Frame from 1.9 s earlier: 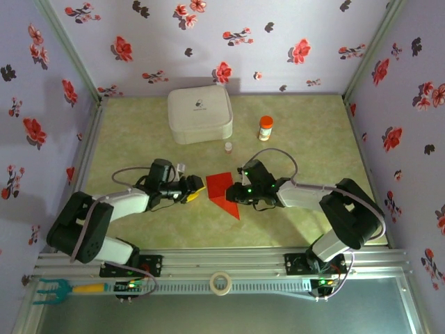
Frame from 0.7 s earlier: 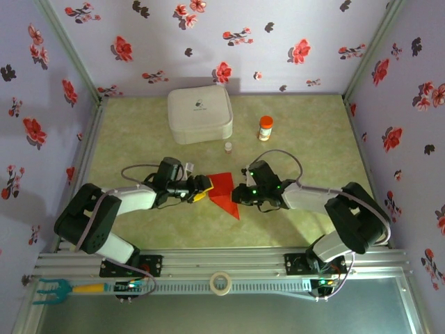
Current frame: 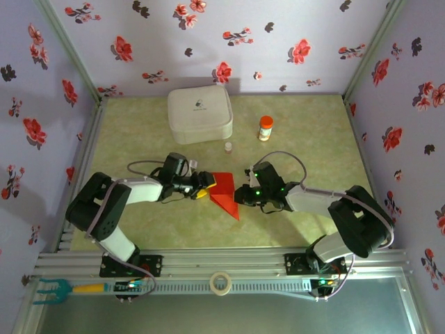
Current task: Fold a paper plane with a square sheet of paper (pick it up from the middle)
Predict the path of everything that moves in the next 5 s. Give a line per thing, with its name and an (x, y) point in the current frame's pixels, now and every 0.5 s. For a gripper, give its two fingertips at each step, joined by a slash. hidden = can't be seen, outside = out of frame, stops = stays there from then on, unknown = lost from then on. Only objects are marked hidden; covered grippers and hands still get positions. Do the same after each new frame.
robot's right gripper: (234, 198)/(236, 198) (237, 193)/(244, 194) (243, 198)/(252, 196) (232, 211)/(240, 204) (229, 211)/(237, 203) (228, 211)/(235, 203) (227, 208)/(233, 202) (229, 207)/(231, 204) stops

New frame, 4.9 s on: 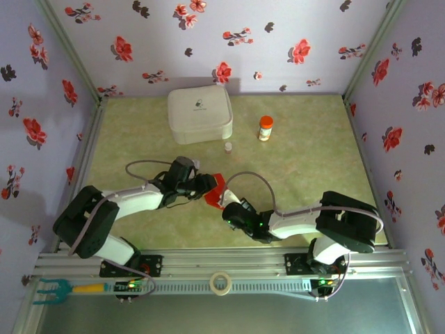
robot's left gripper: (212, 188)/(217, 184) (199, 185)/(213, 179) (190, 185)/(206, 177) (191, 186)/(205, 178) (200, 185)/(206, 182) (208, 189)/(211, 188) (214, 186)/(216, 185) (216, 187)/(218, 185) (217, 187)/(219, 186) stops
robot's right gripper: (231, 205)/(231, 205) (230, 206)/(231, 206) (229, 207)/(230, 206) (227, 205)/(227, 204) (223, 203)/(224, 203) stops

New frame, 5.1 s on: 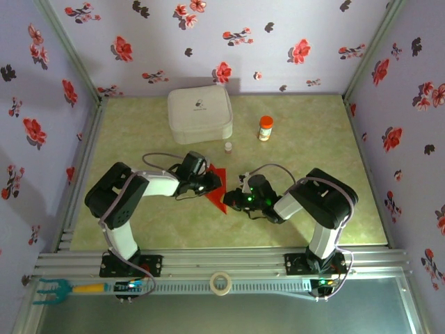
robot's right gripper: (222, 200)/(222, 200) (223, 200)/(224, 201) (221, 202)/(225, 203) (224, 204)/(225, 204) (224, 204)/(225, 205) (225, 206)/(228, 206) (226, 206)/(228, 207) (227, 207)/(229, 208) (229, 210)/(229, 210) stops

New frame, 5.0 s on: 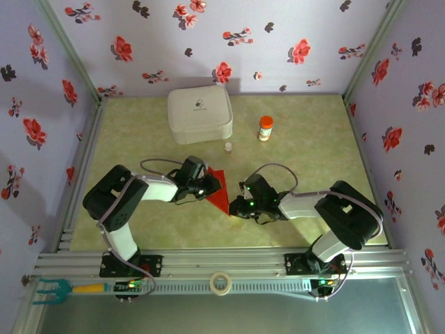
robot's right gripper: (229, 212)/(231, 212) (230, 214)/(231, 214) (231, 215)/(232, 215) (231, 216)/(234, 217) (223, 200)/(224, 200) (216, 201)/(216, 201) (218, 205)/(218, 205) (218, 205)/(219, 205) (218, 203)/(219, 203) (223, 207)/(223, 207) (225, 209)/(226, 209)

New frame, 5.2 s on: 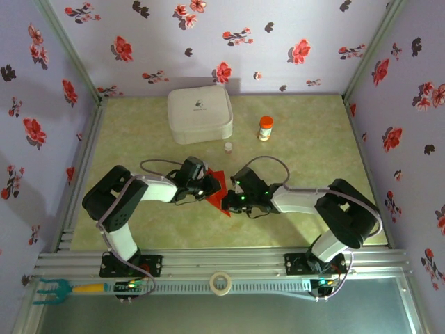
robot's left gripper: (219, 189)/(221, 188) (219, 189)/(221, 188) (219, 189)/(221, 188) (219, 189)/(221, 188) (219, 189)/(221, 188) (219, 189)/(221, 188) (220, 188)/(221, 188) (218, 191)/(218, 190) (210, 184)/(211, 183) (198, 174)/(199, 174) (207, 173)/(208, 172)
robot's right gripper: (222, 207)/(223, 207) (225, 210)/(226, 211) (229, 214)/(229, 214) (230, 208)/(231, 208) (221, 200)/(221, 201) (224, 201)/(224, 202) (224, 202)/(225, 202) stops

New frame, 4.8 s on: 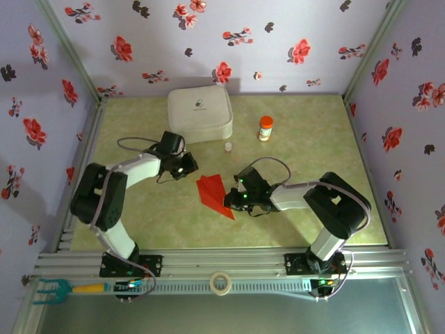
robot's left gripper: (196, 170)/(197, 169) (219, 191)/(220, 191) stops
robot's right gripper: (225, 205)/(225, 205) (225, 205)/(225, 205) (223, 204)/(224, 204) (217, 203)/(217, 203) (224, 209)/(224, 209) (226, 211)/(226, 211) (231, 215)/(231, 215) (221, 204)/(222, 204) (230, 213)/(231, 213) (239, 218)/(239, 218) (226, 203)/(226, 203)

